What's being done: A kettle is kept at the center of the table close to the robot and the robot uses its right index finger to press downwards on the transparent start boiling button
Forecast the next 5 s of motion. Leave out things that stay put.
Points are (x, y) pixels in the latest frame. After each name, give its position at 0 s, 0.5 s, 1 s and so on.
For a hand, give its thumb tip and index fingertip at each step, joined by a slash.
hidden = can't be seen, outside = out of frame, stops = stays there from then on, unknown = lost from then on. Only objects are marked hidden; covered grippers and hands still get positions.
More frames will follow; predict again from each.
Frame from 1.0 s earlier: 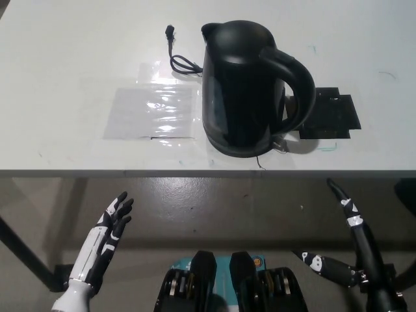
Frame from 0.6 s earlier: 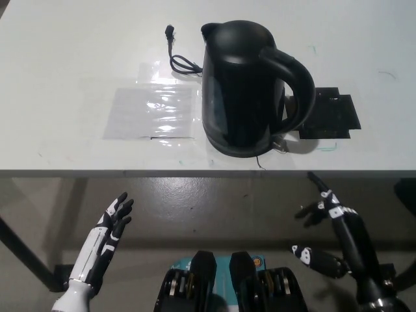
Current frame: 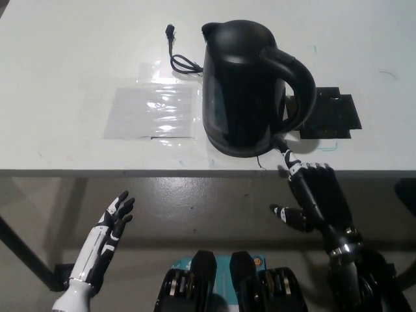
left robot hand: (130, 217)/(126, 192) (131, 216)/(127, 192) (131, 215)/(127, 190) (131, 215)/(127, 190) (132, 211)/(129, 187) (133, 211)/(129, 186) (133, 210)/(129, 186) stops
right robot hand: (272, 207)/(278, 140) (283, 211)/(279, 140) (286, 212)/(283, 145) (287, 211)/(283, 145) (287, 207)/(285, 140) (289, 209)/(285, 143) (288, 207)/(284, 141) (287, 205)/(284, 140) (287, 204)/(283, 139) (286, 204)/(282, 139) (283, 204)/(280, 139)

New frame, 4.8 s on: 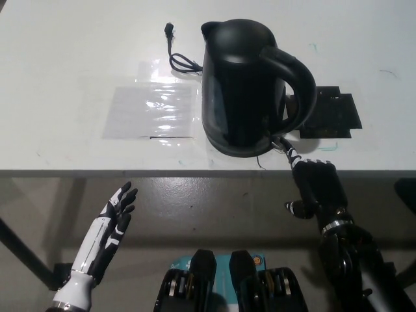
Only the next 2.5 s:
right robot hand: (286, 205)/(281, 139) (280, 204)/(277, 138) (263, 229)/(270, 155) (292, 252)/(318, 175) (332, 235)/(384, 172) (308, 235)/(363, 173)

